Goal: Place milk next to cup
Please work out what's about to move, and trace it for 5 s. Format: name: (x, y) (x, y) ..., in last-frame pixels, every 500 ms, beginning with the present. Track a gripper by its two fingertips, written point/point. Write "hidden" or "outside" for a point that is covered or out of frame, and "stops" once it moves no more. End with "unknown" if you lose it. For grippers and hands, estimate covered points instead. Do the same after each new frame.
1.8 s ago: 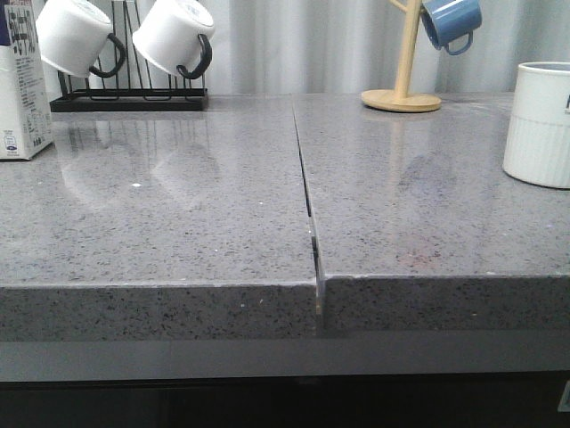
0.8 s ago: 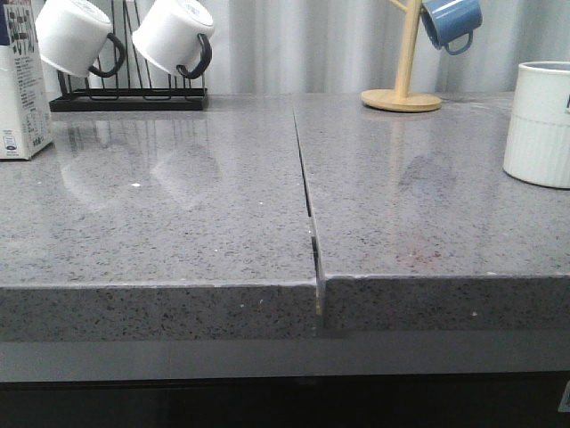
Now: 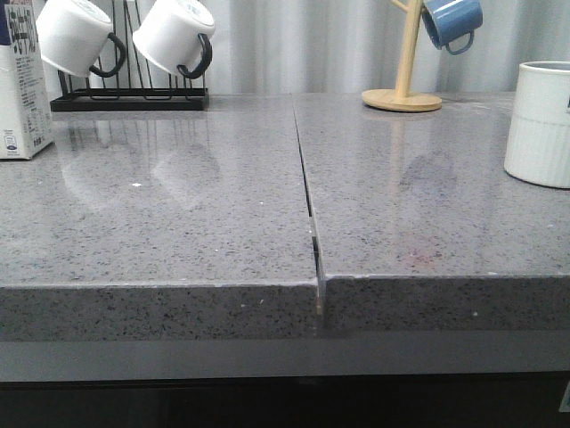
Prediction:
white HOME mug: (555, 125) (555, 125) (555, 123) (556, 117) (468, 86) (365, 65) (311, 109) (313, 122) stops
robot's right gripper: outside outside outside outside (562, 84)/(566, 84) (398, 79)/(402, 79) (355, 118)/(358, 119) (352, 124)/(363, 124) (386, 95)/(399, 96) outside outside

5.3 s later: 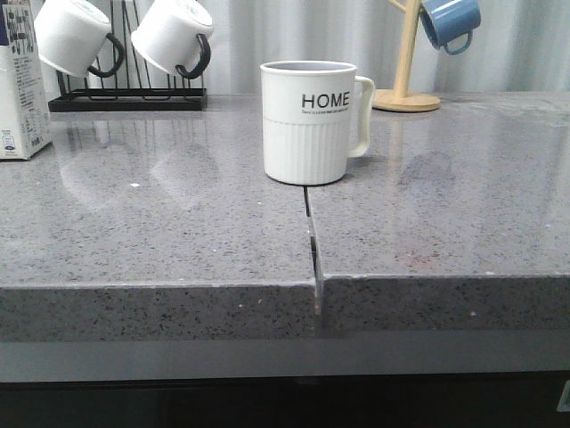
blue and white milk carton: (7, 68) (7, 68) (7, 68) (7, 68) (7, 68) (7, 68) (9, 56) (42, 17) (131, 34) (170, 56) (209, 78)
robot's left gripper: outside outside outside outside outside/(20, 45) outside/(53, 55) outside/(43, 53) outside (165, 22)/(205, 7) (221, 62)/(261, 50) (210, 76)/(277, 57)

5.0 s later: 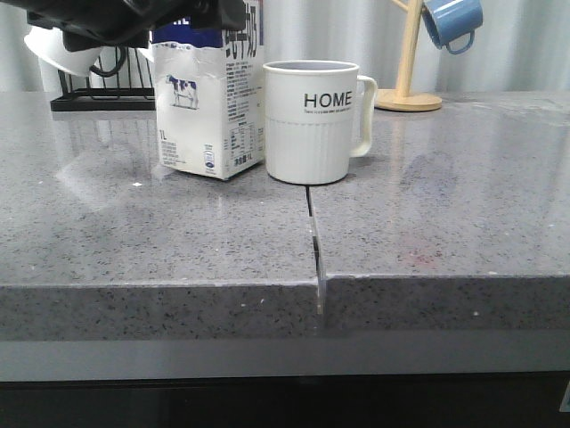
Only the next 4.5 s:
robot's left gripper: (210, 76)/(277, 57) (151, 35)/(215, 14) outside outside outside outside outside stops

